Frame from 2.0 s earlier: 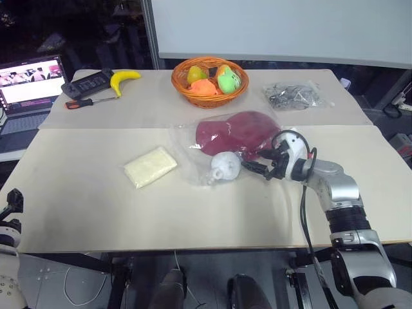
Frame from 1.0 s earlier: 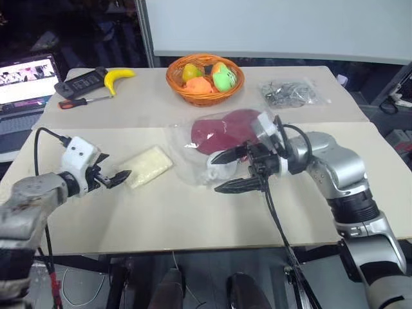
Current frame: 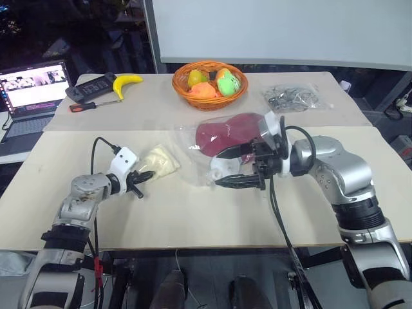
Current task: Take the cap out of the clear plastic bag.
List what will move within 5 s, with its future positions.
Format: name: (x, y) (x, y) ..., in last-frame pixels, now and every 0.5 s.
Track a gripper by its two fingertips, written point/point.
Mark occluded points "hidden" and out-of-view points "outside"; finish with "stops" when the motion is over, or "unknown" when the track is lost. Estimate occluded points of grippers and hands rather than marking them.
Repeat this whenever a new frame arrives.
pale yellow plastic packet: (155, 165) (151, 140) (84, 140) (80, 141) (69, 150) (73, 145) (75, 149) (73, 149) (71, 149) (67, 148) (63, 149)
blue and white plush toy: (225, 169) (230, 176) (237, 180) (257, 198) (249, 194) (251, 195) (255, 202) (255, 202) (251, 194) (234, 124) hidden
dark red baseball cap: (237, 136) (234, 135) (236, 135) (238, 135) (226, 135) (230, 135) (229, 137) (228, 137) (227, 137) (226, 135) (224, 134)
large clear plastic bag: (228, 146) (227, 146) (227, 145) (230, 146) (218, 146) (221, 145) (221, 147) (220, 147) (219, 147) (217, 145) (216, 144)
left gripper: (155, 173)/(148, 169) (153, 147)/(147, 146) (86, 137)/(80, 136) (88, 126)/(54, 126) (163, 205)/(154, 176) (164, 209)/(154, 174) (172, 198)/(160, 166) (173, 195)/(160, 165) (174, 195)/(161, 165) (175, 191)/(161, 162) (177, 191)/(163, 163)
right gripper: (214, 183)/(216, 156) (214, 183)/(217, 158) (212, 187)/(218, 162) (214, 187)/(219, 162) (234, 183)/(236, 158) (246, 198)/(240, 172) (255, 209)/(254, 186) (253, 205)/(256, 193) (250, 197)/(253, 187) (253, 123)/(257, 119) (292, 118)/(298, 115)

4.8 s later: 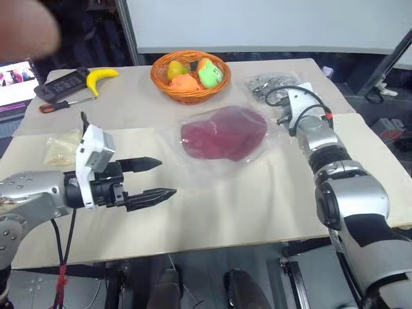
pale yellow plastic packet: (63, 148) (62, 149) (62, 150) (68, 148) (69, 148) (68, 149) (69, 149) (69, 148) (70, 148) (72, 147) (76, 145)
blue and white plush toy: hidden hidden hidden (321, 137) (319, 137) (318, 137) (318, 138) (319, 138) (321, 139) (324, 140) (328, 141)
dark red baseball cap: (225, 135) (223, 134) (223, 134) (226, 135) (226, 135) (226, 135) (226, 133) (228, 139) (230, 150) (231, 163) (232, 177)
large clear plastic bag: (216, 144) (215, 144) (214, 144) (218, 144) (218, 144) (218, 140) (218, 137) (218, 142) (219, 152) (221, 166) (226, 187)
left gripper: (177, 191)/(163, 163) (178, 191)/(164, 164) (178, 190)/(162, 164) (175, 182)/(157, 159) (177, 178)/(158, 157) (179, 177)/(160, 156) (181, 176)/(162, 155) (182, 177)/(163, 155) (183, 177)/(164, 156) stops
right gripper: (289, 117)/(293, 114) (298, 119)/(307, 116) (286, 106)/(303, 100) (236, 142)/(247, 122) (224, 183)/(227, 152) (222, 173)/(226, 154) (222, 163)/(225, 156) (221, 166)/(223, 162) (219, 179)/(221, 175) (223, 196)/(226, 192) (248, 216)/(249, 211)

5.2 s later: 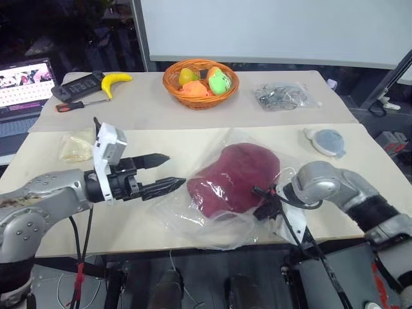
dark red baseball cap: (234, 178) (229, 172) (229, 166) (229, 165) (230, 165) (232, 164) (232, 164) (231, 160) (229, 152) (226, 145) (221, 142)
large clear plastic bag: (227, 192) (225, 186) (229, 180) (229, 186) (232, 185) (233, 185) (232, 184) (231, 177) (231, 169) (230, 160) (223, 152)
left gripper: (186, 180)/(171, 157) (187, 182)/(171, 161) (187, 182)/(171, 161) (188, 180)/(173, 160) (190, 183)/(175, 162) (192, 183)/(178, 162) (193, 183)/(181, 162) (194, 181)/(181, 160) (195, 180)/(182, 158) (196, 178)/(182, 156) (199, 170)/(189, 158)
right gripper: (254, 214)/(256, 209) (249, 196)/(251, 192) (248, 178)/(251, 174) (319, 199)/(292, 179) (295, 229)/(268, 194) (249, 238)/(242, 204) (251, 231)/(250, 203) (254, 219)/(254, 201) (237, 199)/(238, 187) (220, 179)/(221, 174) (215, 159)/(217, 155)

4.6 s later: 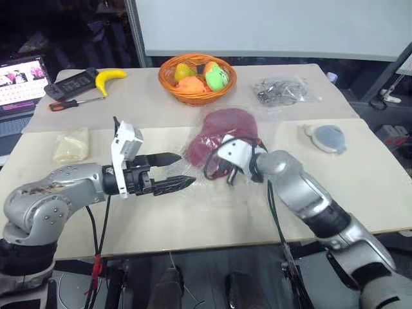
dark red baseball cap: (223, 142) (221, 142) (218, 143) (214, 137) (219, 135) (216, 134) (214, 140) (213, 144) (215, 141) stops
large clear plastic bag: (227, 156) (223, 151) (218, 147) (217, 140) (218, 138) (217, 145) (215, 147) (213, 149) (215, 147) stops
left gripper: (196, 178)/(182, 157) (199, 168)/(190, 159) (202, 158)/(198, 161) (213, 149)/(209, 153) (218, 139)/(216, 144) (214, 141)/(212, 145) (203, 158)/(201, 162) (198, 169)/(195, 175) (206, 161)/(198, 173) (210, 154)/(200, 169) (208, 155)/(204, 161)
right gripper: (216, 171)/(218, 167) (215, 156)/(217, 152) (214, 141)/(217, 137) (209, 126)/(211, 122) (207, 130)/(209, 127) (207, 152)/(210, 149) stops

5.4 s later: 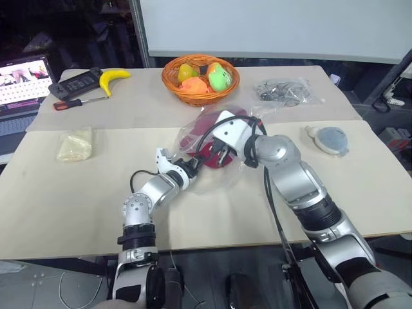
dark red baseball cap: (216, 138) (212, 140) (198, 154) (192, 191) (188, 169) (199, 127) (196, 139) (193, 158) (167, 164) (160, 173) (169, 162)
large clear plastic bag: (216, 146) (213, 147) (202, 153) (194, 171) (191, 160) (205, 133) (201, 140) (196, 145) (177, 157) (169, 162) (175, 154)
left gripper: (207, 156)/(205, 160) (202, 160)/(200, 163) (185, 171)/(184, 176) (176, 217)/(174, 221) (174, 192)/(172, 196) (190, 127)/(188, 133) (192, 147)/(191, 151) (209, 187)/(207, 191) (178, 198)/(176, 201) (172, 205)/(169, 208) (181, 183)/(178, 187)
right gripper: (209, 151)/(212, 147) (210, 151)/(213, 147) (213, 151)/(215, 148) (209, 154)/(211, 151) (209, 151)/(212, 148) (219, 147)/(221, 144) (197, 157)/(199, 154) (182, 153)/(184, 150) (178, 154)/(181, 151) (176, 154)/(178, 151) (184, 145)/(186, 142)

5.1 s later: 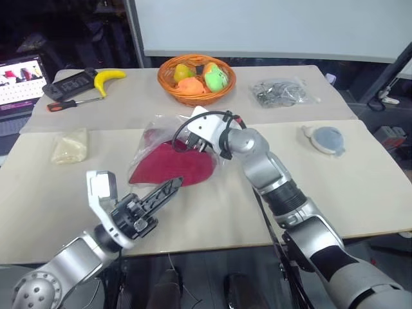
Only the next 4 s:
dark red baseball cap: (171, 160) (174, 225) (45, 16) (105, 108) (115, 136) (117, 137) stops
large clear plastic bag: (176, 153) (177, 159) (182, 160) (184, 157) (191, 158) (194, 159) (192, 158) (200, 154) (203, 153)
left gripper: (183, 178)/(180, 183) (144, 276)/(140, 281) outside (135, 149)/(133, 153) (137, 161)/(135, 166) (142, 163)/(139, 168) (145, 164)/(141, 169) (33, 154)/(27, 156) (13, 192)/(4, 188)
right gripper: (185, 144)/(188, 140) (182, 152)/(184, 149) (186, 154)/(189, 151) (187, 154)/(189, 151) (200, 154)/(202, 150) (207, 161)/(211, 149) (205, 175)/(212, 149) (248, 113)/(270, 101) (273, 137)/(289, 127)

